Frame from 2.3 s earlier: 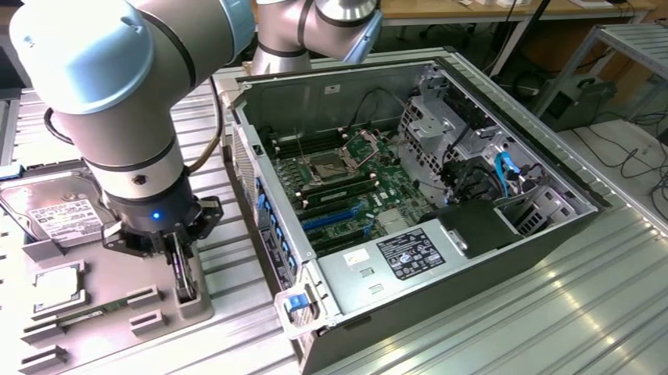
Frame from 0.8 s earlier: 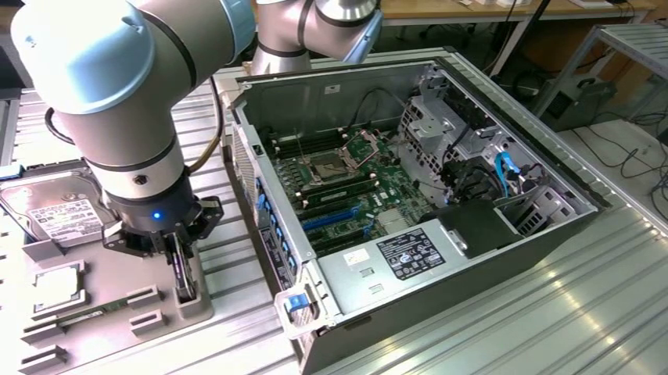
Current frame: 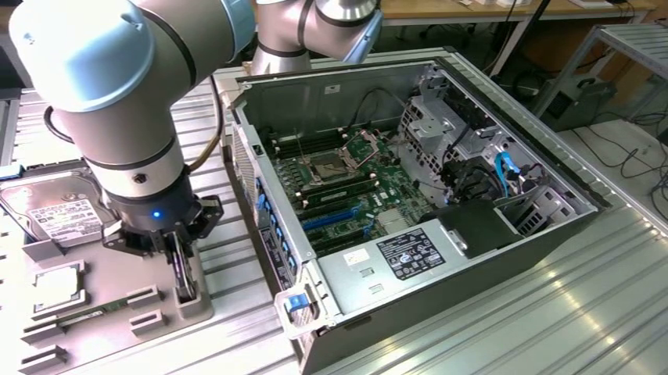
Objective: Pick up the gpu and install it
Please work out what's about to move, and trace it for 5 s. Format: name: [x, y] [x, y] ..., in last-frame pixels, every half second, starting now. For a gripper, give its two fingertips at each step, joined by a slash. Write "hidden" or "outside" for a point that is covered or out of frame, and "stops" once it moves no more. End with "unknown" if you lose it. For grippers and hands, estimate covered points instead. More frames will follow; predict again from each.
graphics card with black fan: [181, 257] [179, 254] [178, 251] [175, 244] [172, 238] [170, 232] [168, 224] [165, 217] [162, 210] [159, 203] [156, 194]
gripper: [188, 254]/[174, 258] [187, 251]/[173, 256] [186, 247]/[171, 251] [183, 240]/[169, 245] [181, 234]/[166, 239] [179, 229]/[164, 233] [177, 221]/[161, 226] [175, 216]/[159, 221] [173, 209]/[156, 213] [170, 201]/[153, 206] [167, 192]/[150, 197]

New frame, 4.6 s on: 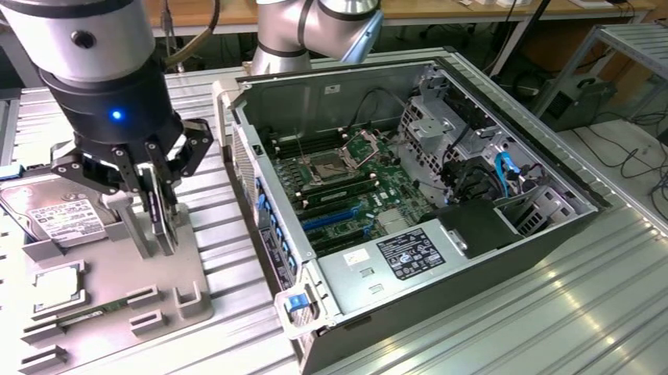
graphics card with black fan: [159, 202] [155, 192] [151, 181] [147, 170] [144, 159] [141, 152] [139, 148] [137, 143] [142, 142] [148, 140] [156, 139]
gripper: [170, 199]/[152, 204] [167, 191]/[149, 195] [164, 181]/[145, 186] [160, 170]/[141, 175] [157, 160]/[137, 165] [153, 151]/[133, 155] [152, 146]/[131, 150] [152, 146]/[131, 150] [155, 145]/[134, 150] [161, 144]/[140, 149] [168, 143]/[148, 147]

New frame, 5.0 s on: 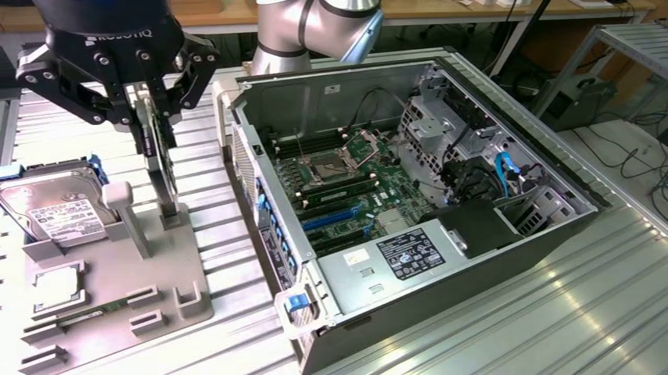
graphics card with black fan: [156, 139] [165, 136] [177, 135] [193, 132] [203, 130] [210, 129] [219, 128] [225, 127] [231, 126] [236, 126] [240, 125]
gripper: [168, 143]/[148, 147] [176, 142]/[155, 146] [182, 140]/[162, 145] [207, 136]/[188, 140] [212, 135]/[193, 139] [220, 133]/[201, 137] [227, 132]/[209, 136] [233, 131]/[215, 135] [239, 130]/[221, 134] [243, 129]/[226, 133] [247, 128]/[229, 132]

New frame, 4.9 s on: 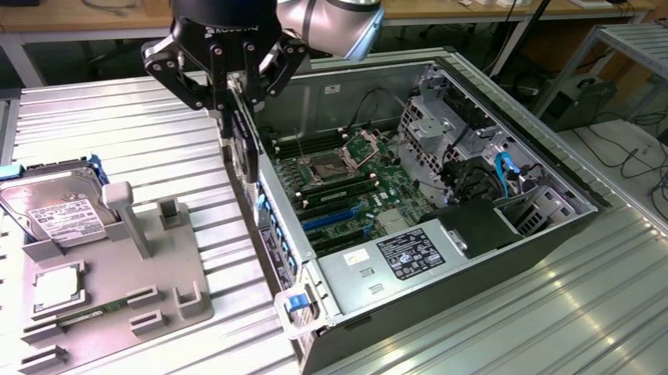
graphics card with black fan: [239, 125] [243, 124] [248, 124] [251, 123] [257, 122] [263, 122] [270, 121] [277, 119] [284, 118] [289, 118] [294, 117]
gripper: [246, 129]/[229, 132] [251, 128]/[233, 131] [254, 127]/[237, 131] [258, 127]/[241, 130] [264, 125]/[247, 129] [272, 124]/[256, 127] [278, 123]/[262, 126] [284, 122]/[267, 126] [289, 121]/[273, 125] [294, 120]/[279, 124] [300, 120]/[284, 123]

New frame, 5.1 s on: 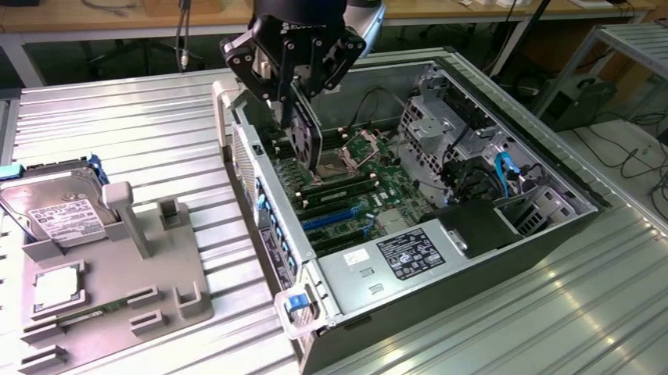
graphics card with black fan: [295, 117] [301, 115] [307, 114] [311, 114] [315, 114] [321, 112] [327, 112] [333, 111] [338, 110] [343, 109] [349, 108]
gripper: [301, 120]/[285, 123] [305, 119]/[290, 122] [310, 118]/[295, 121] [316, 117]/[301, 120] [320, 117]/[305, 120] [325, 116]/[311, 119] [331, 115]/[317, 118] [336, 114]/[322, 117] [342, 113]/[328, 116] [347, 113]/[333, 116] [352, 112]/[338, 115]

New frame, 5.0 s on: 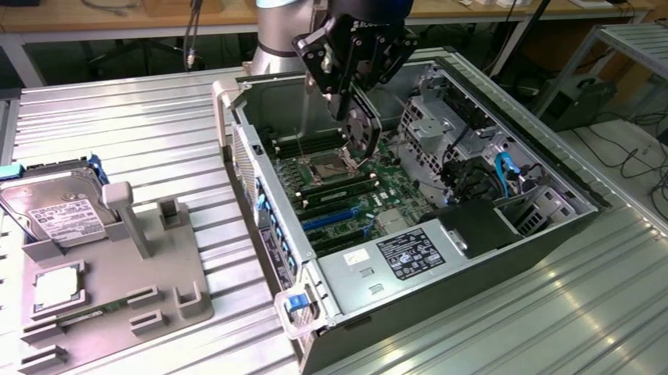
graphics card with black fan: [349, 108] [355, 108] [360, 107] [366, 106] [375, 105] [387, 102] [398, 101] [406, 99] stops
gripper: [352, 112]/[338, 115] [357, 111]/[344, 114] [363, 110]/[350, 113] [370, 109]/[357, 112] [379, 107]/[366, 110] [391, 105]/[378, 108] [402, 103]/[390, 106] [409, 102]/[397, 105] stops

